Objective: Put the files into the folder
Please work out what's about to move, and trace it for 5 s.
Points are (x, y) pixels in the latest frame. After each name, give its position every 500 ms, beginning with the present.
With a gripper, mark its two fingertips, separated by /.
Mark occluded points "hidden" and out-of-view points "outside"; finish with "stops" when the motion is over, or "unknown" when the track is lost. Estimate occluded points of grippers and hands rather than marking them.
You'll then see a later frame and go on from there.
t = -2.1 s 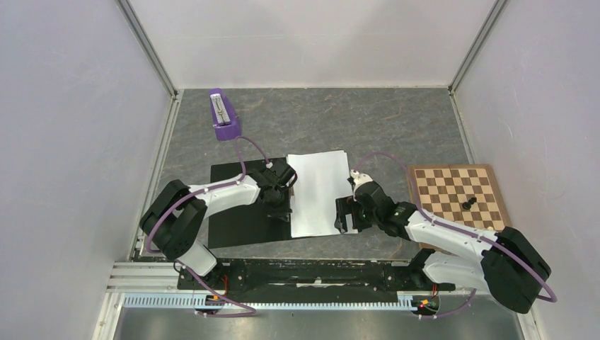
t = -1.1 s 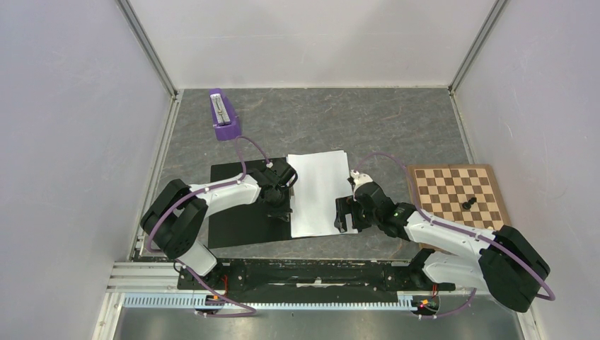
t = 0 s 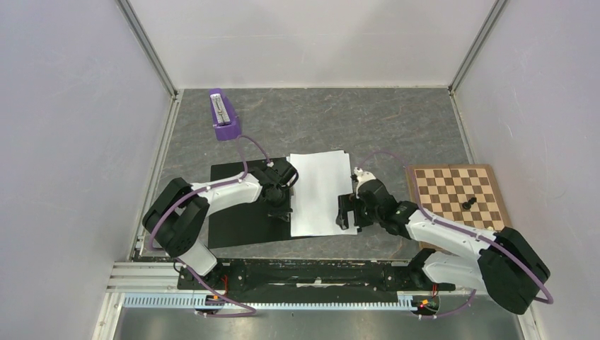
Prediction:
robot's left gripper: (288, 219)/(288, 219) (282, 190)/(284, 190) (281, 163)/(281, 163) (284, 161)/(284, 161) (285, 161)/(285, 161) (287, 161)/(287, 161) (284, 168)/(285, 168) (284, 207)/(284, 207) (294, 216)/(294, 216) stops
robot's right gripper: (336, 221)/(360, 216) (342, 190)/(361, 188) (340, 170)/(358, 170) (335, 169)/(353, 168) (329, 166)/(352, 164) (332, 159)/(356, 159) (342, 179)/(367, 179) (342, 203)/(362, 201) (344, 210)/(365, 207) (343, 215)/(364, 211) (344, 215)/(367, 212)

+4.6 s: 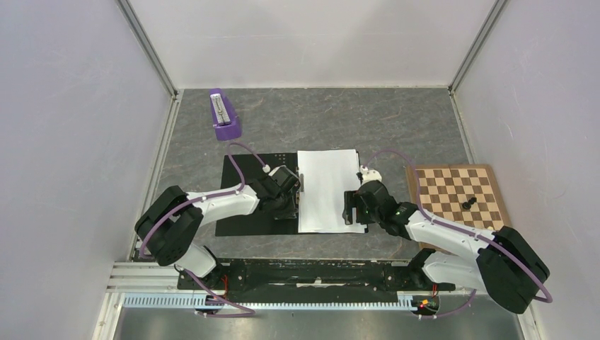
teal folder with black interior: (292, 193) (292, 193) (292, 193) (292, 193) (294, 194) (306, 195) stops
stack of white paper: (330, 192) (330, 192) (330, 192) (331, 191) (333, 189) (342, 183) (345, 186) (346, 188) stops
robot's left gripper: (295, 215)/(295, 215) (294, 215)/(294, 215) (277, 190)/(277, 190) (267, 195)/(267, 195) (267, 194)/(267, 194) (268, 203)/(268, 203) stops
robot's right gripper: (343, 215)/(364, 212) (345, 214)/(369, 211) (316, 188)/(333, 184) (297, 185)/(306, 182) (304, 184)/(306, 183) (313, 183)/(315, 183) (316, 192)/(321, 191) (318, 191)/(326, 188) (300, 175)/(305, 173) (306, 182)/(309, 180) (314, 188)/(316, 187)

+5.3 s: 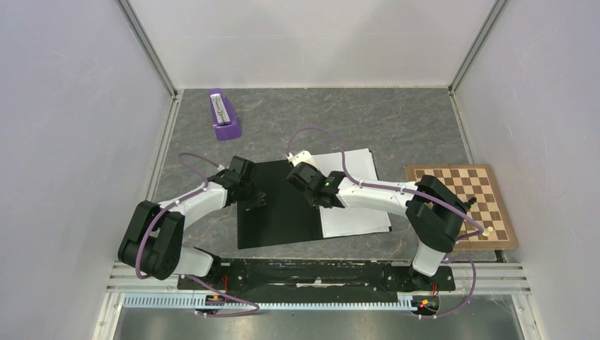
robot's right gripper: (316, 193)/(318, 192) (309, 188)/(312, 186) (311, 189)/(314, 187) (312, 189)/(314, 187) (313, 190)/(315, 189) (320, 195)/(320, 195) (321, 203)/(321, 203) stops

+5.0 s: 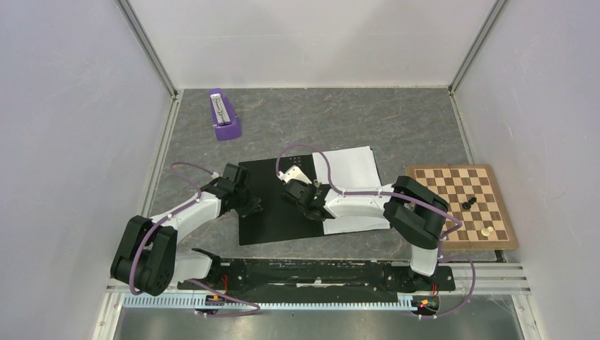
teal folder with black interior: (311, 195) (306, 195) (300, 194) (300, 193) (300, 193) (300, 193) (300, 193) (301, 192) (307, 187) (314, 182) (317, 177)
stack of white paper: (350, 191) (345, 189) (339, 186) (338, 186) (338, 186) (338, 186) (338, 186) (339, 181) (346, 175) (353, 168) (358, 165)
robot's left gripper: (261, 208)/(261, 208) (264, 205)/(264, 205) (264, 206)/(264, 206) (264, 197)/(264, 197) (261, 195)/(265, 193) (259, 196)/(262, 194) (257, 196)/(261, 194) (255, 191)/(259, 189) (245, 187)/(258, 179) (238, 199)/(255, 188) (248, 193)/(263, 183)
robot's right gripper: (317, 204)/(317, 204) (310, 203)/(311, 202) (305, 201)/(307, 200) (304, 191)/(309, 188) (300, 186)/(306, 182) (303, 188)/(309, 185) (304, 186)/(307, 185) (307, 184)/(308, 184) (322, 174)/(322, 173) (325, 169)/(326, 168) (327, 164)/(327, 164)

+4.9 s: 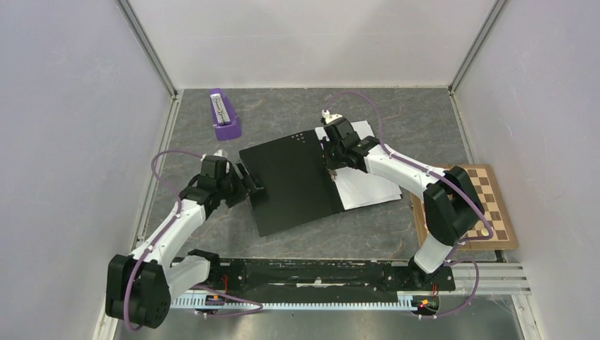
teal folder with black interior: (317, 178) (321, 173) (328, 171) (325, 175) (323, 180) (332, 184) (335, 185) (337, 185) (339, 190) stops
stack of white paper: (357, 165) (362, 165) (365, 174) (349, 180) (333, 187) (339, 190) stops
robot's left gripper: (246, 196)/(262, 185) (252, 181)/(266, 171) (260, 156)/(271, 147) (274, 149)/(283, 140) (284, 151)/(294, 143) (289, 154)/(301, 146) (302, 158)/(315, 151) (329, 165)/(344, 161) (337, 191)/(353, 187) (307, 191)/(325, 187) (280, 194)/(300, 190)
robot's right gripper: (327, 164)/(328, 163) (332, 162)/(332, 162) (332, 168)/(332, 168) (313, 178)/(314, 178) (292, 188)/(293, 188) (297, 183)/(306, 184) (311, 169)/(326, 170) (360, 156)/(385, 158) (366, 164)/(392, 167) (361, 179)/(386, 181) (357, 184)/(381, 185)

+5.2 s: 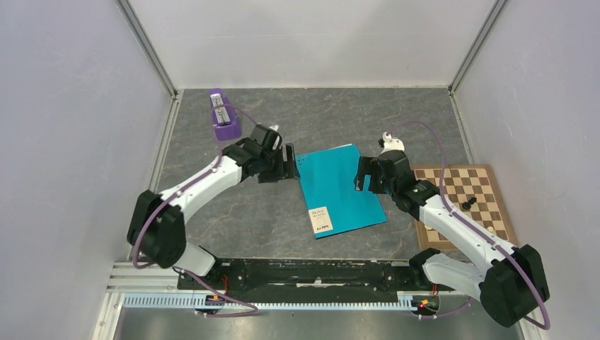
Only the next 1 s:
robot's left gripper: (279, 179)/(299, 176) (267, 163)/(289, 161) (267, 162)/(289, 161)
robot's right gripper: (355, 179)/(381, 180) (352, 167)/(379, 167) (353, 166)/(380, 167)

